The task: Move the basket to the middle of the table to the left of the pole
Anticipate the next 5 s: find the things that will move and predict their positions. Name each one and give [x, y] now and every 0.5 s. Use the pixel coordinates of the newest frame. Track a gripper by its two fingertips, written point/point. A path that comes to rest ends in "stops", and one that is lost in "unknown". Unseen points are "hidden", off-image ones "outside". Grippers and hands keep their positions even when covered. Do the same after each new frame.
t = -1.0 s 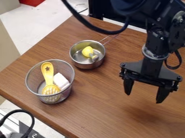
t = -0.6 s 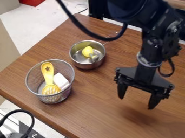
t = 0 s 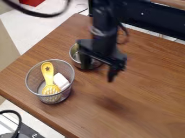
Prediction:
wire mesh basket: [50, 82] [50, 82] [50, 82] [51, 82] [56, 83] [62, 85] [67, 86] [97, 87] [137, 90] [156, 81] [163, 81]
yellow brush: [50, 83] [50, 83] [50, 83] [51, 83] [56, 85] [62, 86] [68, 88] [96, 89] [135, 92] [155, 84] [160, 83]
white block: [62, 82] [62, 82] [62, 82] [63, 82] [67, 83] [72, 83] [77, 84] [106, 84] [145, 87] [162, 79] [166, 79]
black robot gripper: [84, 70]/[110, 82] [65, 70]/[88, 82] [57, 79]/[78, 91] [52, 87]/[72, 97] [62, 88]/[77, 96] [73, 90]/[82, 95] [83, 92]/[86, 94] [116, 92]/[120, 95] [160, 95]/[164, 98] [178, 87]/[182, 89] [183, 87]/[184, 89]

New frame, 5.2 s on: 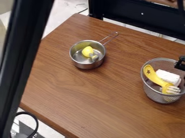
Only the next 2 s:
wire mesh basket: [165, 80] [165, 81] [163, 81] [161, 81] [161, 81]
yellow brush: [162, 83] [161, 83] [159, 83] [157, 82] [156, 82]
white block: [168, 78] [169, 80] [168, 81] [167, 82] [166, 82]
black robot gripper: [184, 86]/[184, 89] [178, 87]/[184, 92] [168, 83]/[184, 90] [163, 81]/[184, 88] [163, 79]/[184, 86]

